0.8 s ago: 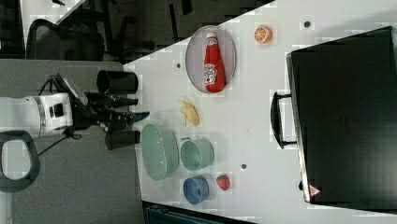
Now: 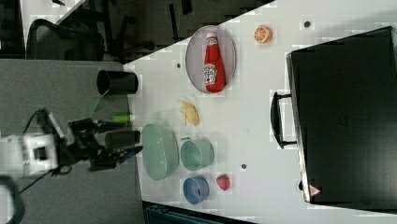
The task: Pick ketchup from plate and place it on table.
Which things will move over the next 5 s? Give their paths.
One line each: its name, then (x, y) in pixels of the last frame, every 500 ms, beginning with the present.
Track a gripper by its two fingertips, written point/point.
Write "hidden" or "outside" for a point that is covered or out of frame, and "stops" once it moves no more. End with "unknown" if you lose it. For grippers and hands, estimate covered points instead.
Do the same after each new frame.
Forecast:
red ketchup bottle: (213, 65) (213, 65) (213, 65) (213, 65) (214, 65) (214, 64) (211, 64) (198, 68) (191, 86) (186, 112) (198, 131)
black robot gripper: (142, 148)/(127, 126) (167, 127)/(154, 112) (192, 107)/(181, 99) (215, 87)/(206, 86) (220, 75)/(210, 75) (224, 65)/(214, 65) (223, 66)/(214, 66) (211, 71)/(202, 70) (204, 89)/(195, 87) (201, 115)/(191, 112) (212, 135)/(202, 131)

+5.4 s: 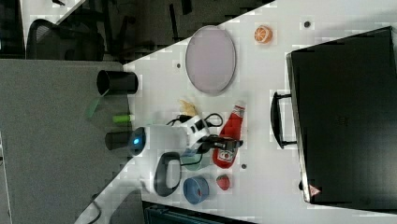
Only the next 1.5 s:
red ketchup bottle: (229, 138) (235, 139) (240, 139) (246, 140)
black robot gripper: (243, 144)/(232, 140) (212, 146)/(199, 135) (182, 148)/(166, 130) (152, 150)/(133, 125)

